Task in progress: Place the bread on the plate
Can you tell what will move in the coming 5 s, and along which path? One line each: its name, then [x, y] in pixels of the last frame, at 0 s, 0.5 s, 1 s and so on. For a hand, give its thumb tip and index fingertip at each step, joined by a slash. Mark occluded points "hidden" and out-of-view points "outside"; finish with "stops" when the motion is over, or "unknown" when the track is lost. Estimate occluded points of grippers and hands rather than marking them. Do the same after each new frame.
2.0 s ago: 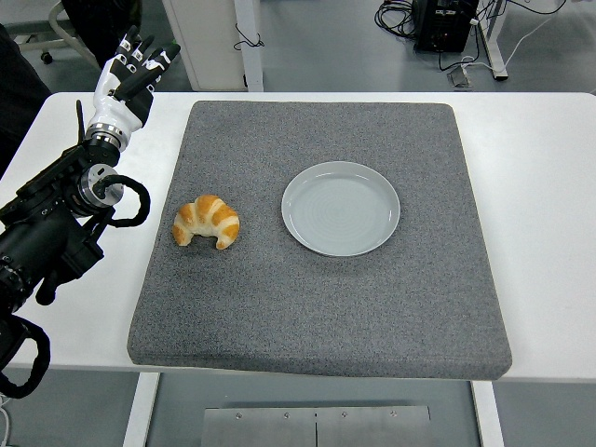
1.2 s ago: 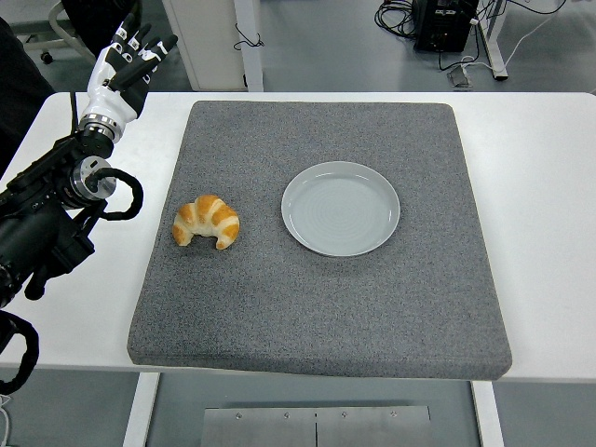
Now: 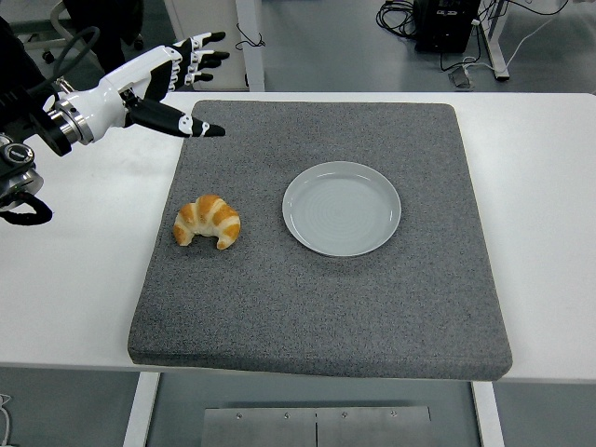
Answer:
croissant: [207, 220] [207, 220] [207, 220] [207, 220] [207, 220] [207, 220] [207, 220] [207, 220] [206, 210] [196, 146] [204, 99]
white and black robot hand: [224, 131]/[224, 34] [190, 183]/[210, 91] [171, 204]/[193, 113] [173, 225]/[199, 140] [183, 234]/[210, 152] [194, 237]/[218, 156] [205, 247]/[229, 169] [209, 246]/[233, 192] [212, 227]/[229, 193] [201, 165]/[219, 128] [210, 121]/[229, 81]

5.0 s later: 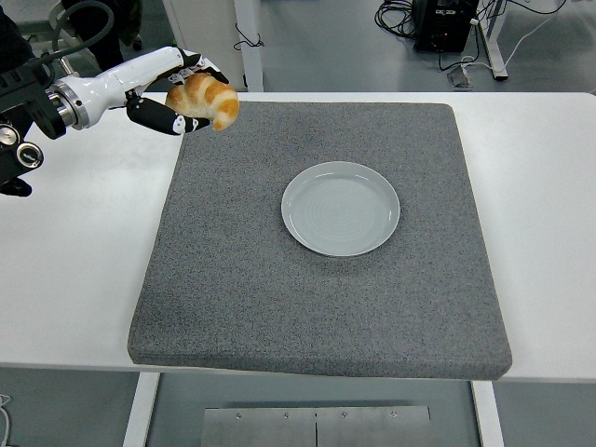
croissant: [203, 100] [234, 88] [286, 104] [333, 130] [342, 167] [343, 180] [339, 195] [342, 200] [341, 204] stops
white and black robot hand: [210, 122]/[228, 82] [239, 111]/[259, 71] [289, 127]/[311, 88] [333, 151]/[359, 116] [341, 185]/[369, 151] [342, 197]/[369, 165] [339, 210]/[365, 180] [343, 215]/[369, 185] [341, 220]/[368, 185] [339, 224]/[371, 180] [340, 224]/[375, 158]

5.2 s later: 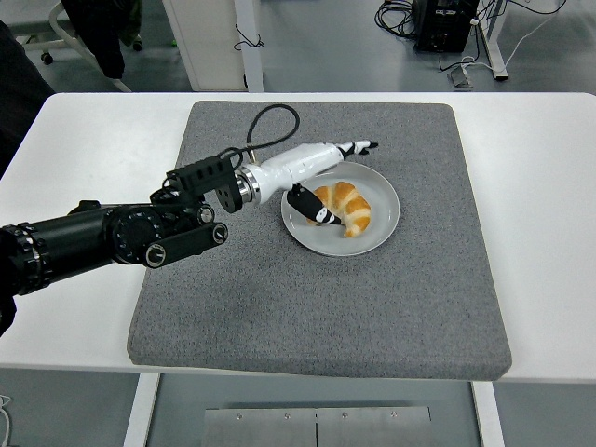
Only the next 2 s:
white and black robot hand: [342, 223]/[378, 144] [333, 175]/[349, 83] [277, 106]/[244, 35] [224, 76]/[179, 31] [208, 63]/[163, 31]

